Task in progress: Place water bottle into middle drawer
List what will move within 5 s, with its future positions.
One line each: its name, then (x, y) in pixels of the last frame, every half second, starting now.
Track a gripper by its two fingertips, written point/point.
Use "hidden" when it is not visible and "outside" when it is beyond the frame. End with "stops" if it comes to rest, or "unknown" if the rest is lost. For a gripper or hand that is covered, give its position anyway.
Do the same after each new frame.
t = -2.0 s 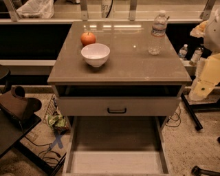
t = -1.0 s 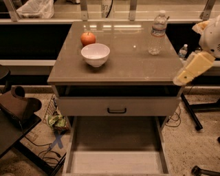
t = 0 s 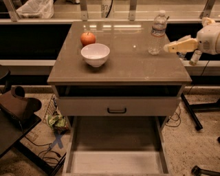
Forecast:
clear plastic water bottle: (158, 33) (158, 33) (158, 33) (158, 33) (158, 33) (157, 33) (155, 33) (157, 23) (167, 19) (184, 42) (196, 65)
robot gripper: (165, 49)/(167, 45) (160, 46)/(162, 42) (147, 37)/(151, 34) (143, 34)/(151, 30) (147, 29)/(161, 23) (149, 28)/(159, 23) (148, 28)/(158, 24) (149, 18)/(161, 12) (158, 17)/(170, 8) (173, 39)/(187, 27) (185, 64)/(200, 52)

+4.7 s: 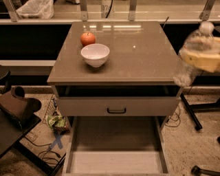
clear plastic water bottle: (193, 55) (198, 71) (188, 84) (170, 96) (152, 109) (136, 127) (128, 133) (122, 134) (118, 136) (115, 140) (110, 144)
robot gripper: (181, 53)/(195, 39) (188, 70)/(202, 59) (178, 85)/(192, 73) (160, 98)/(173, 84) (143, 110)/(154, 95) (128, 129)/(137, 114) (120, 135)/(128, 121) (116, 136)/(122, 122) (112, 138)/(118, 126) (109, 141)/(114, 129) (104, 145)/(109, 134)

